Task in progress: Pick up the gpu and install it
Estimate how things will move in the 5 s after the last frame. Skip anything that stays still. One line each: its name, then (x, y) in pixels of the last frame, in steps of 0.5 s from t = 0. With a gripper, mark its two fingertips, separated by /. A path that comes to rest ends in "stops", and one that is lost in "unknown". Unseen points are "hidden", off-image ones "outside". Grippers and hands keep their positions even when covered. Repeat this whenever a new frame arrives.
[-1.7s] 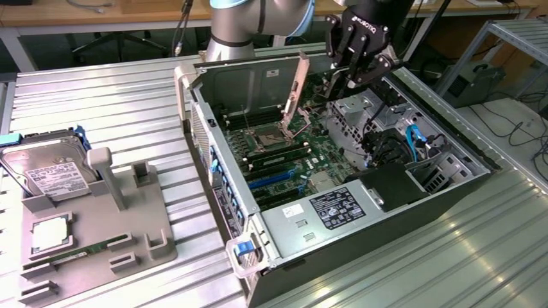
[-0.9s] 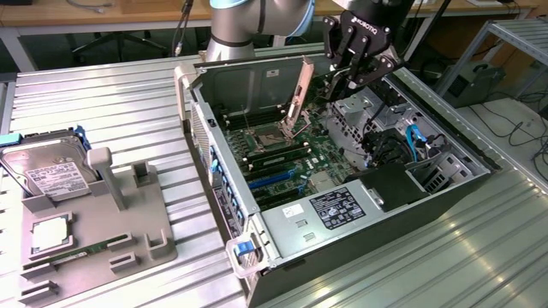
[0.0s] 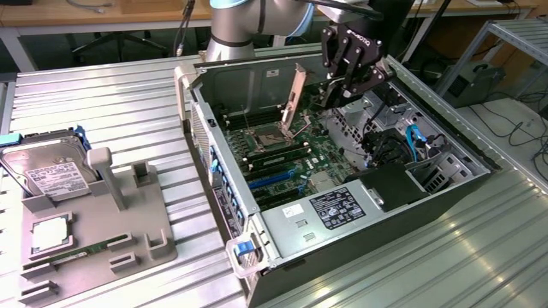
graphics card with metal bracket: (327, 97) (327, 98) (326, 100) (326, 102) (324, 103) (324, 104) (322, 105) (321, 106) stops
gripper: (376, 99)/(383, 106) (375, 101)/(382, 108) (374, 103)/(381, 110) (374, 104)/(380, 111) (373, 105)/(380, 112) (373, 106)/(379, 113) (373, 108)/(379, 114) (372, 109)/(378, 116) stops

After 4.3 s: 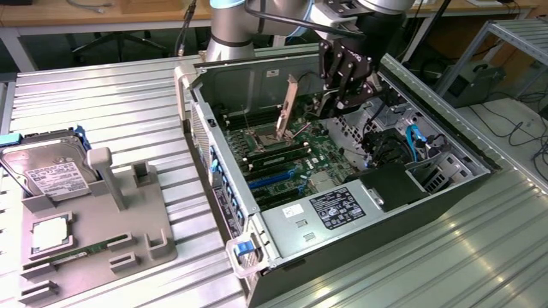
graphics card with metal bracket: (320, 107) (320, 109) (319, 110) (319, 111) (317, 113) (314, 115) (311, 117) (308, 119) stops
gripper: (372, 110)/(377, 116) (371, 111)/(377, 117) (371, 112)/(376, 119) (370, 114)/(376, 120) (369, 115)/(375, 122) (365, 117)/(371, 124) (361, 119)/(367, 126) (357, 121)/(363, 127) stops

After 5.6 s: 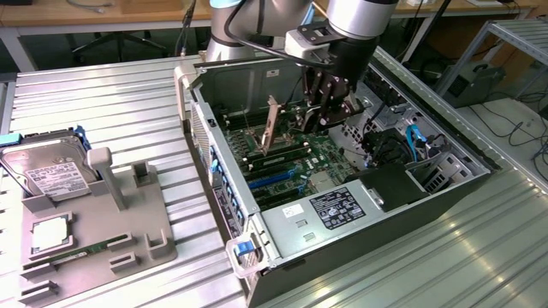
graphics card with metal bracket: (306, 123) (305, 124) (305, 125) (305, 125) (305, 126) (304, 130) (301, 133) (298, 137) (297, 140) (293, 142) (289, 145)
gripper: (356, 124)/(361, 131) (356, 125)/(361, 132) (355, 125)/(360, 132) (355, 126)/(360, 133) (355, 127)/(360, 134) (354, 130)/(359, 137) (353, 134)/(357, 141) (349, 137)/(353, 144) (348, 140)/(352, 147) (343, 143)/(347, 150) (338, 147)/(342, 154)

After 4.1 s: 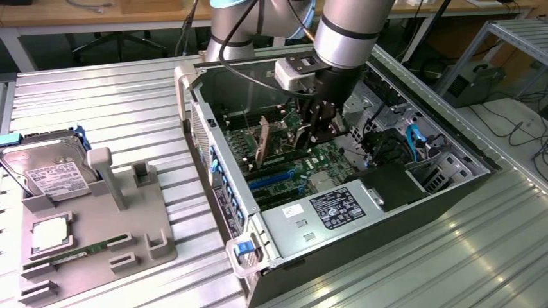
graphics card with metal bracket: (297, 140) (293, 143) (288, 146) (283, 148) (280, 151) (277, 155) (275, 158) (274, 161) (274, 163) stops
gripper: (347, 140)/(352, 147) (342, 143)/(346, 150) (337, 147)/(341, 154) (334, 149)/(338, 156) (331, 152)/(334, 159) (329, 155)/(333, 162) (327, 158)/(331, 165) (326, 161)/(330, 168) (326, 163)/(329, 170) (324, 165)/(328, 172) (322, 166)/(326, 173)

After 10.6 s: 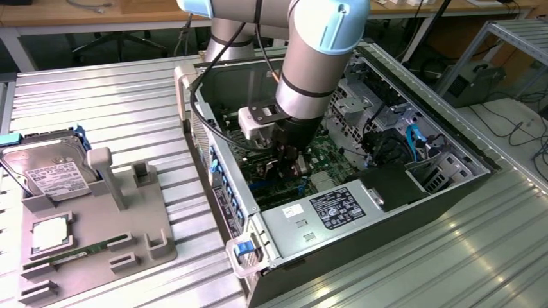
gripper: (317, 171)/(320, 178) (317, 171)/(320, 178) (316, 170)/(320, 177) (316, 171)/(319, 178) (315, 173)/(319, 180) (315, 173)/(319, 180) (314, 176)/(317, 183) (314, 176)/(317, 183) (314, 172)/(319, 182) (316, 164)/(321, 174) (319, 156)/(324, 166)

